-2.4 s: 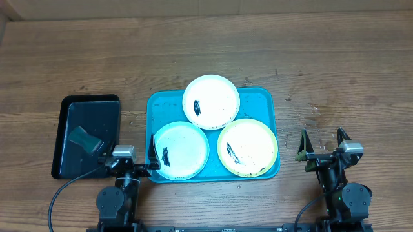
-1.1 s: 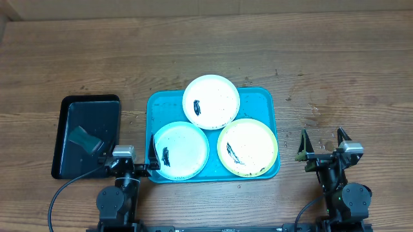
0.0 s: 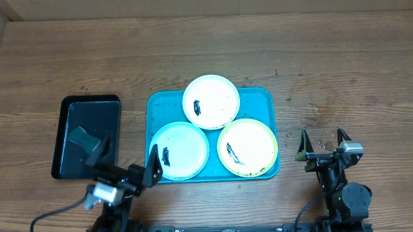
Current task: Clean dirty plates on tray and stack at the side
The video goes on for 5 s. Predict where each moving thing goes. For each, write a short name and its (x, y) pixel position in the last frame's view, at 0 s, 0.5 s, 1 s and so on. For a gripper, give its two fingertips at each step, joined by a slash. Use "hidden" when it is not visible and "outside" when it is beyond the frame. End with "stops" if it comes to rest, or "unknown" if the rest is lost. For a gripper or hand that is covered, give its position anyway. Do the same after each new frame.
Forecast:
robot's left gripper: (112, 128)/(154, 142) (92, 104)/(138, 111) (56, 107)/(97, 88) (66, 131)/(93, 105) (73, 148)/(93, 123) (81, 149)/(98, 128) (90, 147)/(97, 139) (85, 155)/(103, 133) (96, 151)/(102, 144) (94, 152)/(102, 142) (80, 151)/(99, 128)

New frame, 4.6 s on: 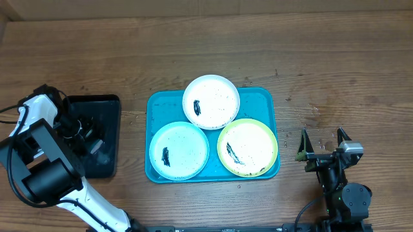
green sponge: (90, 143) (91, 144) (89, 143) (88, 143) (89, 143) (89, 144) hidden hidden hidden (85, 135) (73, 121)
robot's left gripper: (88, 155)/(104, 135) (79, 150)/(98, 127) (82, 134)/(83, 132) (74, 150)/(94, 127) (90, 141)/(90, 141) (86, 157)/(105, 134) (97, 148)/(100, 144) (81, 147)/(97, 129) (90, 140)/(90, 139) (84, 125)/(84, 125) (76, 115)/(76, 115)

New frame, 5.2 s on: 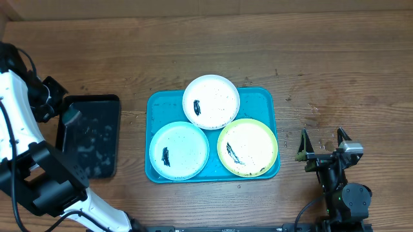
green sponge: (69, 115) (92, 135) (88, 130) (78, 120) (81, 123) (85, 126) (103, 127) (147, 130) (191, 150) stops
robot's left gripper: (67, 111)/(67, 111) (83, 125)/(83, 125) (94, 135)/(94, 134) (71, 113)/(72, 113) (81, 127)/(81, 127) (92, 128)/(92, 128) (75, 107)/(75, 107) (164, 126)/(165, 126) (191, 148)/(192, 148) (172, 147)/(203, 143) (125, 100)/(160, 87)

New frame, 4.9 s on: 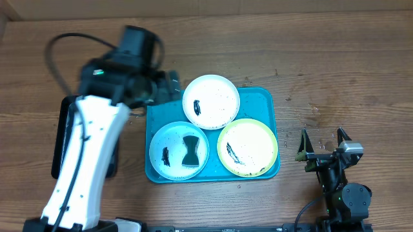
robot's left gripper: (139, 100)/(175, 91) (121, 100)/(156, 87) (121, 100)/(156, 87) (122, 100)/(156, 87) (122, 100)/(156, 87) (122, 100)/(156, 87) (115, 99)/(151, 86) (116, 97)/(151, 84) (128, 100)/(162, 86) (143, 120)/(174, 109) (149, 130)/(177, 122)
robot's right gripper: (304, 130)/(338, 130) (299, 133)/(329, 121) (316, 129)/(355, 114) (285, 79)/(313, 76) (223, 98)/(247, 100) (214, 114)/(236, 116) (206, 130)/(218, 130) (209, 142)/(217, 142) (205, 144)/(212, 145) (208, 147)/(214, 148) (211, 150)/(214, 150)

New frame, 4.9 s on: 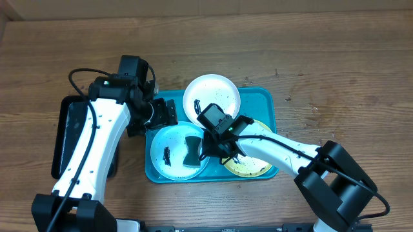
green sponge: (192, 151) (193, 151) (193, 151) (193, 151) (191, 151) (181, 154) (160, 153) (166, 146) (175, 156) (148, 156) (122, 143)
light blue plate: (180, 151) (181, 149) (181, 149) (181, 149) (180, 149) (179, 149) (179, 149) (179, 150) (178, 151) (175, 149) (177, 135)
robot's left gripper: (149, 130)/(177, 121) (157, 142)/(179, 137) (171, 142)/(189, 139) (183, 147)/(199, 145) (186, 151)/(196, 150) (177, 151)/(178, 151) (149, 150)/(149, 150) (173, 138)/(174, 138) (178, 152)/(178, 152) (139, 155)/(139, 155) (134, 120)/(134, 120)
robot's right gripper: (211, 150)/(214, 150) (211, 150)/(211, 150) (211, 150)/(211, 150) (211, 150)/(211, 150) (211, 150)/(211, 150) (210, 151)/(210, 151) (208, 151)/(208, 151) (210, 152)/(210, 152) (210, 152)/(210, 152) (206, 153)/(206, 153) (205, 147)/(205, 147)

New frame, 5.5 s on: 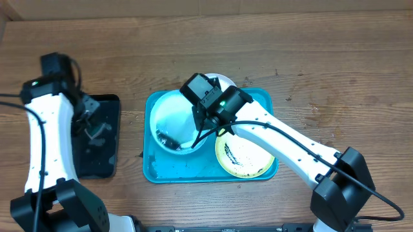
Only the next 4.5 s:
light blue plate: (179, 122) (183, 116) (182, 110) (180, 109) (226, 99) (273, 89) (300, 90) stops
robot's left gripper: (86, 124)/(86, 124) (90, 132)/(90, 131) stops
robot's right gripper: (212, 115)/(212, 115) (213, 104)/(213, 104) (201, 99)/(201, 99) (198, 99)/(198, 99) (230, 88)/(230, 88) (314, 88)/(314, 88) (327, 98)/(330, 100) (286, 87)/(300, 95) (231, 91)/(250, 94) (237, 100)/(239, 100)

